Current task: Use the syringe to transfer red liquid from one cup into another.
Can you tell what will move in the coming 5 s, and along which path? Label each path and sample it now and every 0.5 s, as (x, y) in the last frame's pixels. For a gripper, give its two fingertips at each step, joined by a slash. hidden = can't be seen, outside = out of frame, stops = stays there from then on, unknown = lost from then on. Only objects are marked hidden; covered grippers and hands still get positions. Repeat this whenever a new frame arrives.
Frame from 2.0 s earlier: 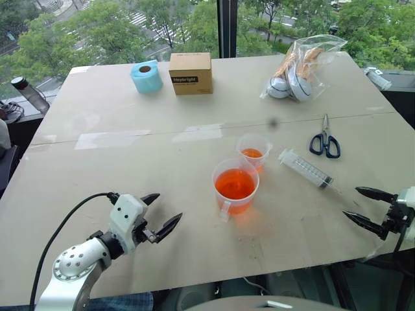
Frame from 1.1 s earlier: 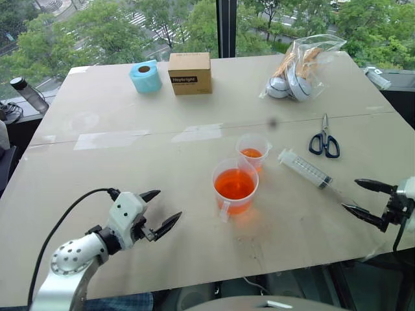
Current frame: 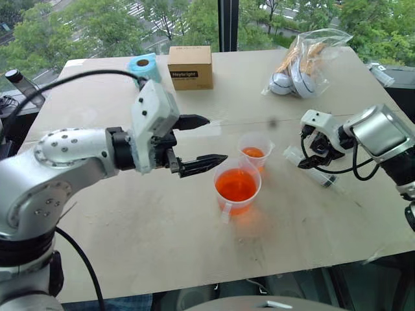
clear plastic syringe: (307, 170) (307, 170) (292, 152) (273, 129) (253, 119) (246, 133) (238, 147) (236, 152) (237, 152) (239, 151) (239, 148)
left gripper: (210, 122)/(228, 156) (226, 118)/(241, 160) (225, 92)/(239, 134) (222, 59)/(235, 100) (224, 45)/(233, 87) (233, 73)/(240, 114) (243, 101)/(246, 142) (245, 114)/(249, 149) (246, 117)/(249, 141) (247, 117)/(250, 135) (249, 110)/(252, 129)
right gripper: (313, 155)/(298, 166) (309, 159)/(292, 167) (294, 140)/(277, 150) (276, 115)/(259, 128) (257, 103)/(239, 118) (249, 117)/(232, 133) (241, 131)/(226, 148) (238, 137)/(224, 153) (239, 137)/(225, 153) (240, 135)/(226, 152) (241, 133)/(227, 150)

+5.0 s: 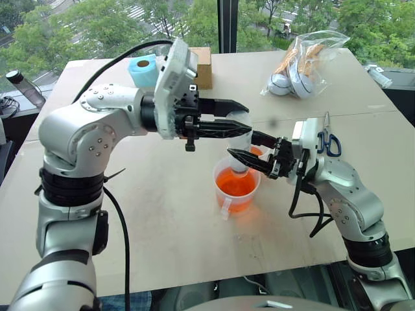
clear plastic syringe: (239, 148) (239, 146) (239, 146) (235, 157) (242, 124) (250, 126) (267, 81) (263, 96) (261, 103) stops
left gripper: (249, 110)/(252, 129) (248, 106)/(252, 124) (247, 100)/(252, 122) (247, 54)/(258, 95) (238, 21)/(255, 54) (223, 6)/(242, 33) (228, 5)/(247, 30) (253, 25)/(269, 51) (268, 50)/(279, 72) (269, 63)/(279, 84) (268, 67)/(277, 83)
right gripper: (241, 133)/(227, 150) (241, 135)/(226, 150) (239, 137)/(225, 152) (236, 147)/(223, 162) (246, 116)/(229, 128) (253, 119)/(237, 130) (273, 73)/(255, 80) (266, 89)/(249, 98) (263, 97)/(248, 107) stops

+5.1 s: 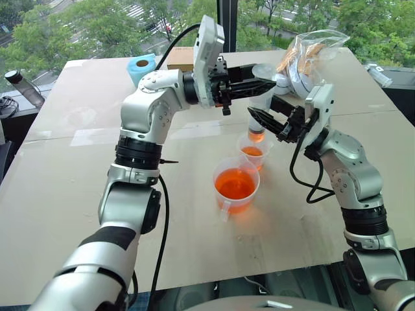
left gripper: (268, 67)/(277, 83) (267, 72)/(276, 90) (266, 71)/(277, 95) (269, 64)/(280, 90) (274, 60)/(282, 81) (276, 68)/(280, 82) (274, 76)/(278, 91) (273, 78)/(277, 94) (272, 63)/(280, 83) (272, 48)/(284, 72) (274, 52)/(284, 74)

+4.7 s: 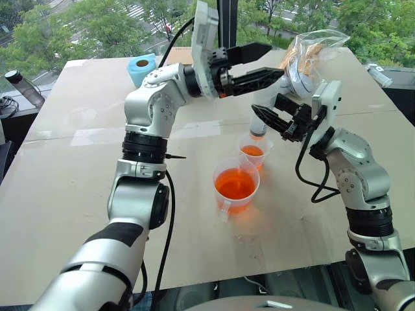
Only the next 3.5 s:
clear plastic syringe: (264, 108) (264, 108) (263, 108) (262, 111) (263, 110) (262, 112) (294, 113) (312, 147)
left gripper: (272, 46)/(285, 71) (276, 56)/(284, 76) (279, 67)/(283, 82) (276, 73)/(281, 88) (271, 61)/(280, 82) (247, 26)/(263, 50) (200, 55)/(218, 77) (173, 128)/(190, 149)
right gripper: (267, 96)/(252, 105) (266, 97)/(251, 106) (266, 97)/(251, 106) (265, 100)/(250, 108) (266, 99)/(251, 107) (265, 100)/(250, 109) (299, 98)/(283, 107) (315, 128)/(300, 133)

